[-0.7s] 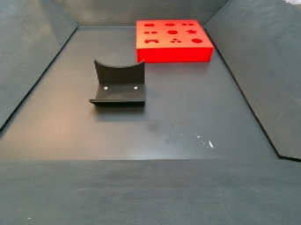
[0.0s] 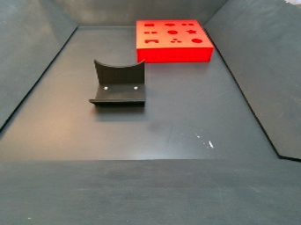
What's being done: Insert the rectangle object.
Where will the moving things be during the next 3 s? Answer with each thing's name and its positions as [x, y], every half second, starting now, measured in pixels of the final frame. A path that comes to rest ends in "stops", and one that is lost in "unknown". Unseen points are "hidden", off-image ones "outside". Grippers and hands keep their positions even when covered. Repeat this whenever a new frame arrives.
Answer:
blue rectangular peg: hidden [144, 3] [146, 7] [148, 11] [150, 12] stops

